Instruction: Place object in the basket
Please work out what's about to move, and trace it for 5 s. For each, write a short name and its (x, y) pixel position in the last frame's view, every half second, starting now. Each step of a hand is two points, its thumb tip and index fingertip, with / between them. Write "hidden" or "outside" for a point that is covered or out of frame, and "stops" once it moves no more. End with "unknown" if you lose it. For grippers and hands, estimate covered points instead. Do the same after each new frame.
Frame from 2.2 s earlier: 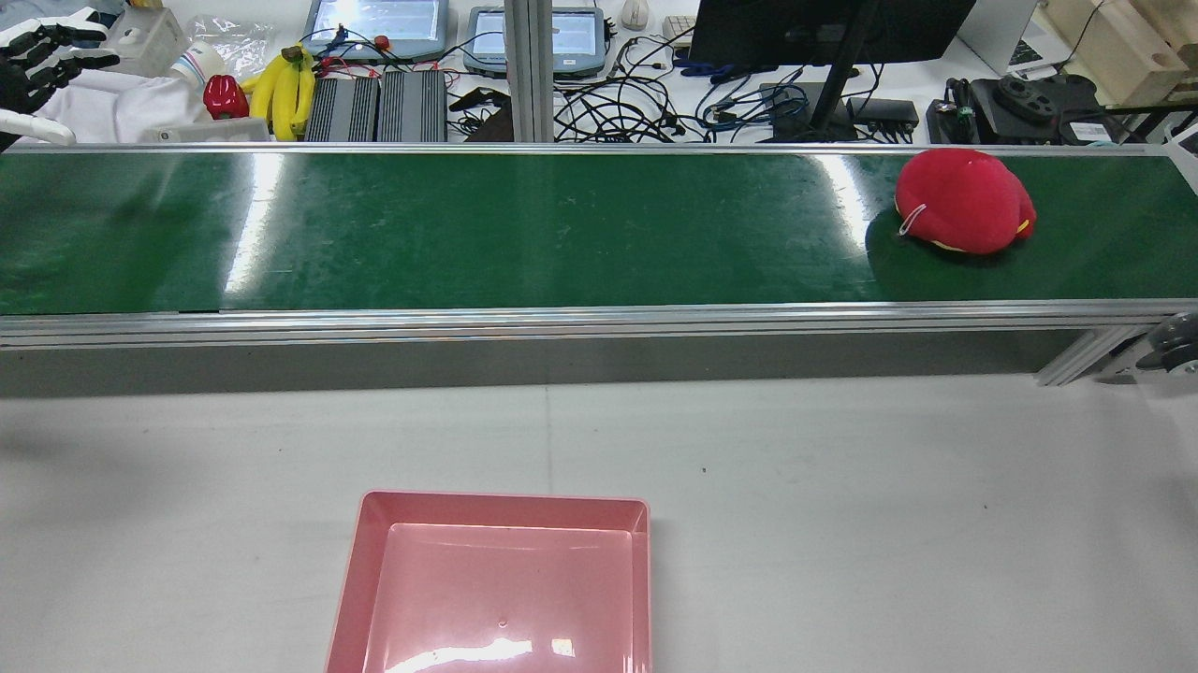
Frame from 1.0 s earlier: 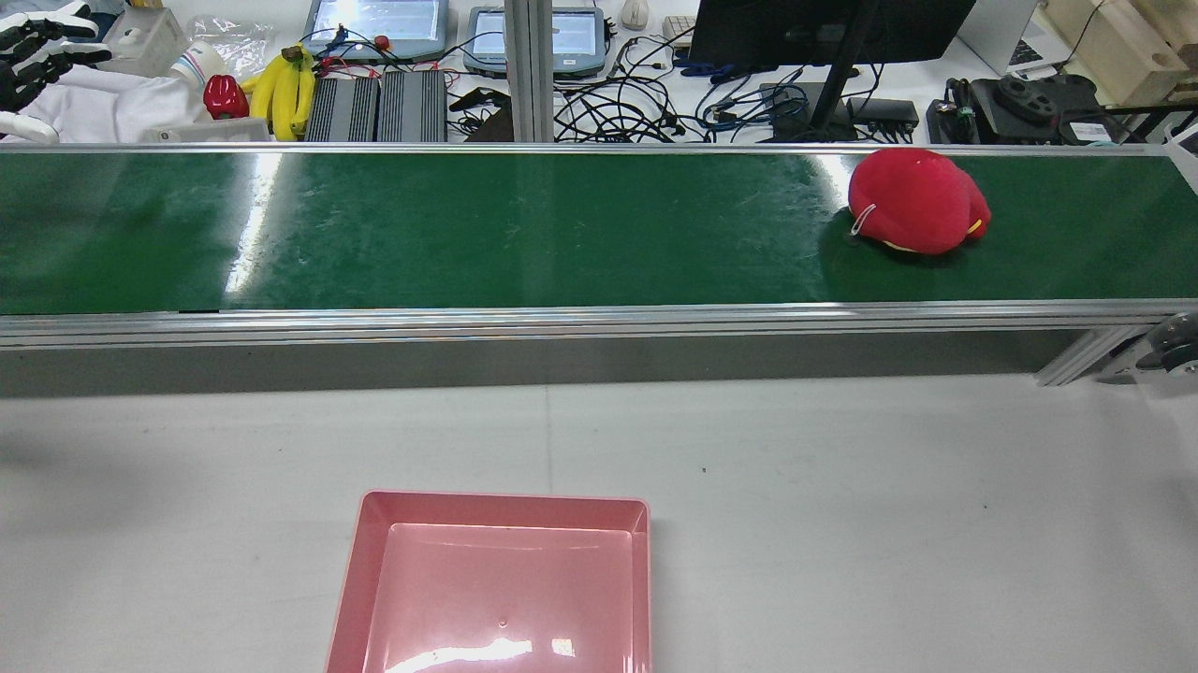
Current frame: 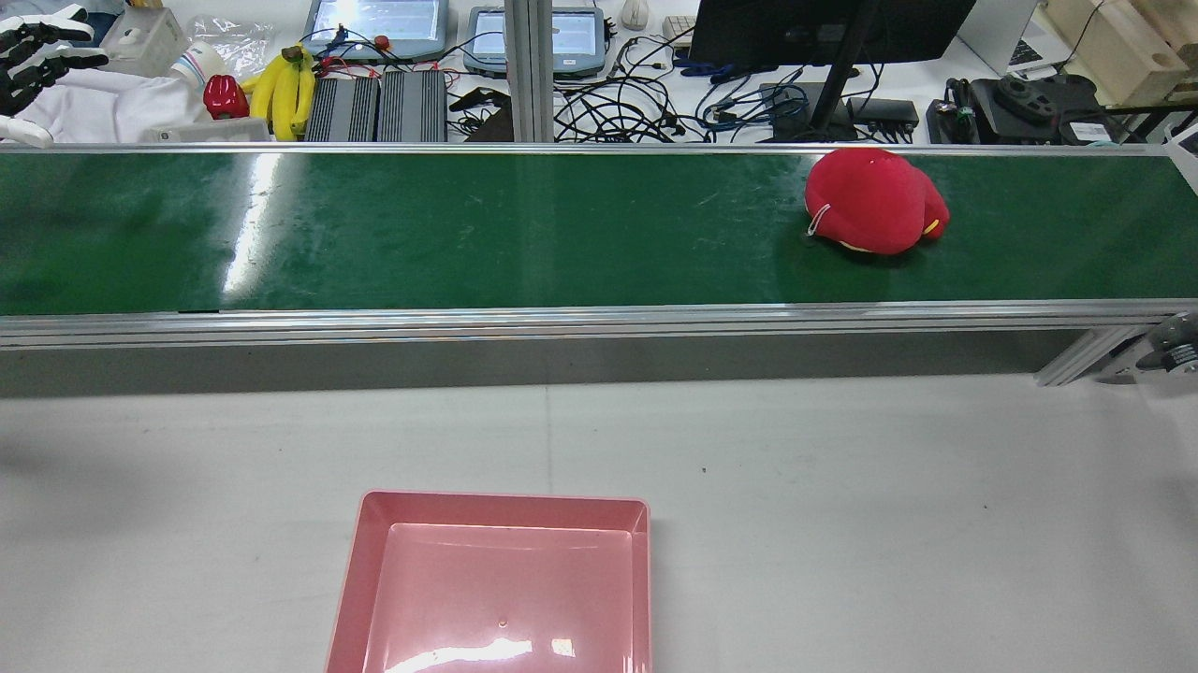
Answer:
red plush toy: (874, 202) (851, 202) (829, 202) (808, 202) (787, 202) (766, 202) (744, 202) (721, 202) (699, 202) (676, 201) (653, 200)
five-fingered robot hand: (51, 142)/(107, 60) (47, 140)/(105, 56) (39, 146)/(98, 62) (32, 148)/(92, 64) (26, 145)/(87, 61) stops

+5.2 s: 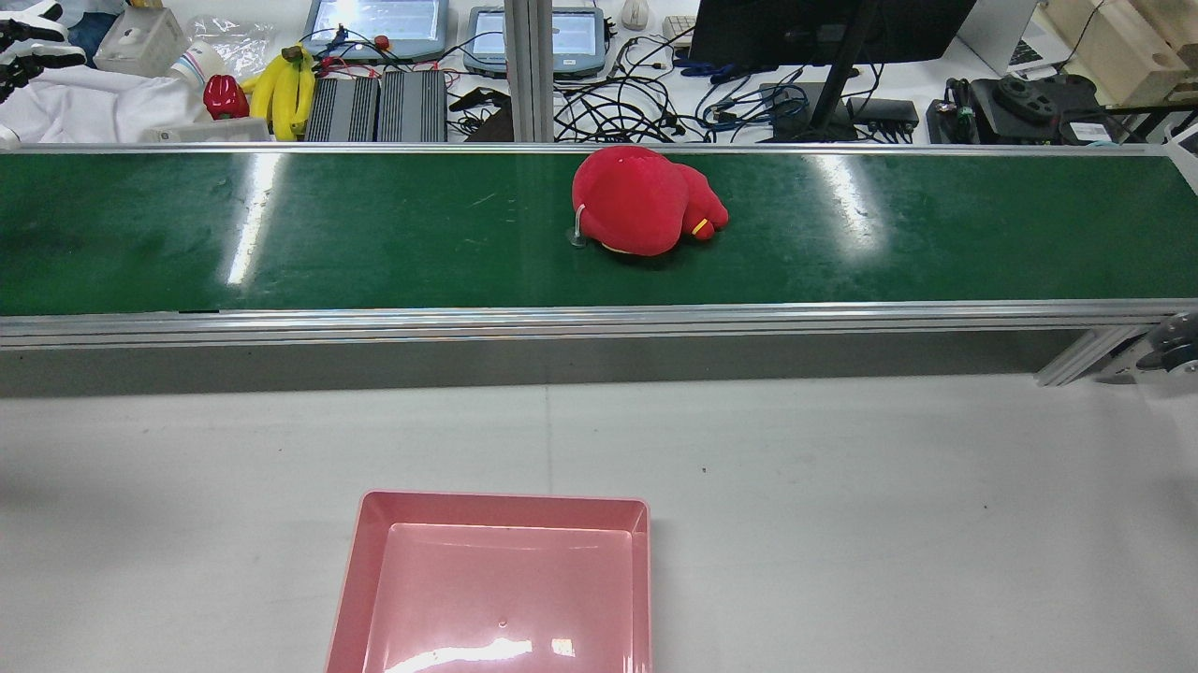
red plush toy: (644, 200) (623, 200) (603, 200) (579, 200) (556, 200) (534, 200) (511, 200) (488, 200) (465, 200) (439, 200) (415, 200)
five-fingered robot hand: (19, 142)/(86, 60) (20, 142)/(87, 60) (21, 141)/(88, 59) (0, 139)/(75, 49) (2, 146)/(68, 52) (18, 168)/(77, 68) (30, 160)/(86, 71) (37, 143)/(94, 57) (38, 141)/(95, 55) (40, 145)/(94, 61) (43, 151)/(97, 66)

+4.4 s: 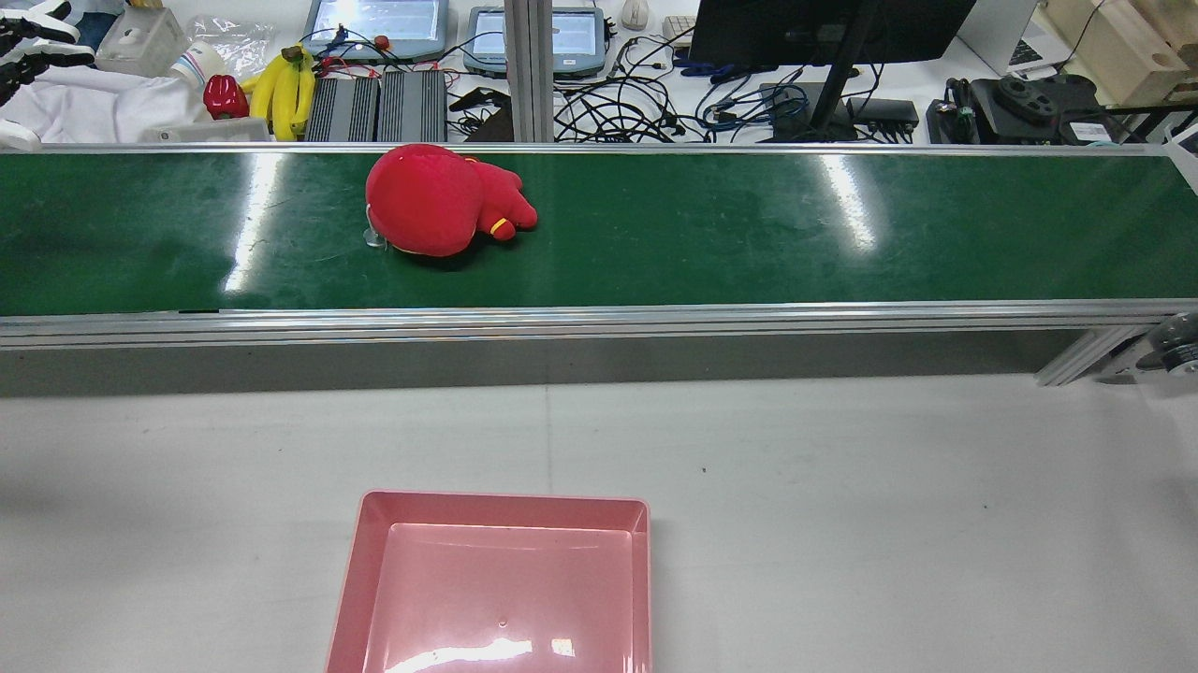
red plush toy: (444, 200) (419, 200) (394, 200) (371, 200) (346, 200) (321, 200) (297, 200) (275, 200) (251, 200) (226, 200) (206, 203)
five-fingered robot hand: (39, 144)/(94, 60) (42, 150)/(97, 65) (46, 156)/(100, 70) (51, 157)/(105, 71) (51, 155)/(105, 69) (52, 157)/(105, 71) (53, 160)/(105, 73) (73, 190)/(114, 83) (111, 218)/(145, 105) (147, 241)/(179, 129) (167, 254)/(197, 145)

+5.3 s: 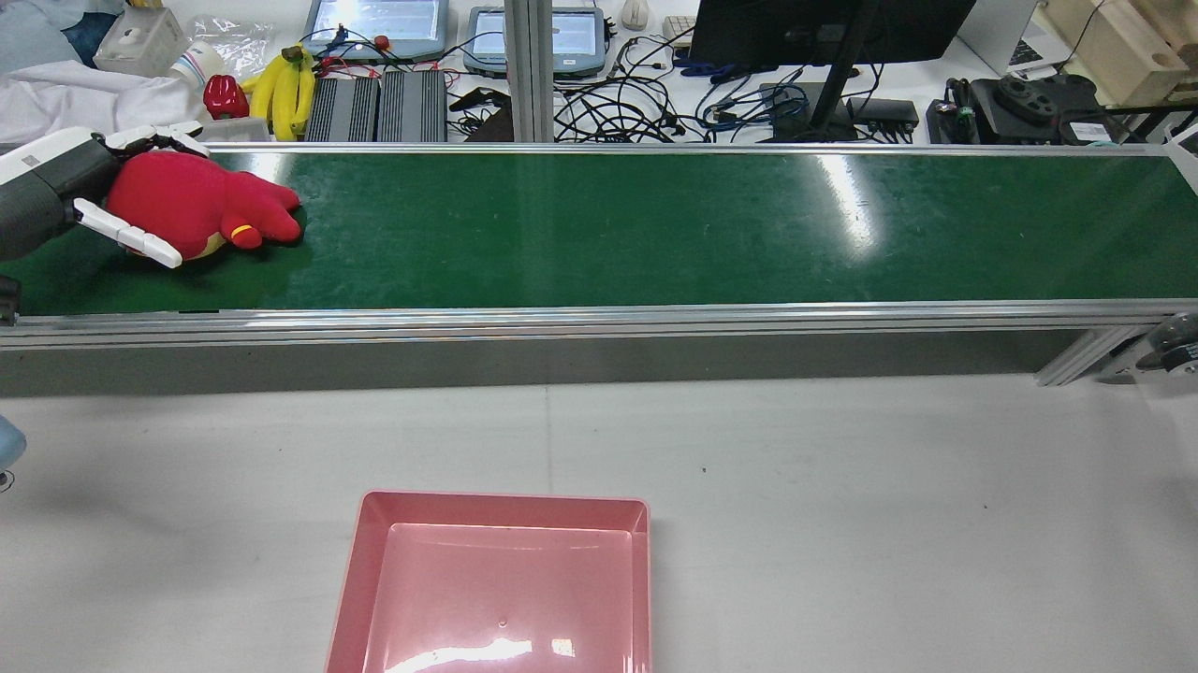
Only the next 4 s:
red plush toy: (195, 206) (204, 225) (213, 245) (299, 398) (380, 537) (419, 592) (430, 606) (466, 619) (466, 619)
five-fingered robot hand: (178, 262)/(206, 153) (195, 275)/(227, 173) (212, 289)/(247, 193) (281, 457)/(352, 340) (340, 607)/(439, 470) (371, 658)/(476, 509) (365, 656)/(479, 495) (350, 656)/(474, 488) (347, 637)/(458, 474)

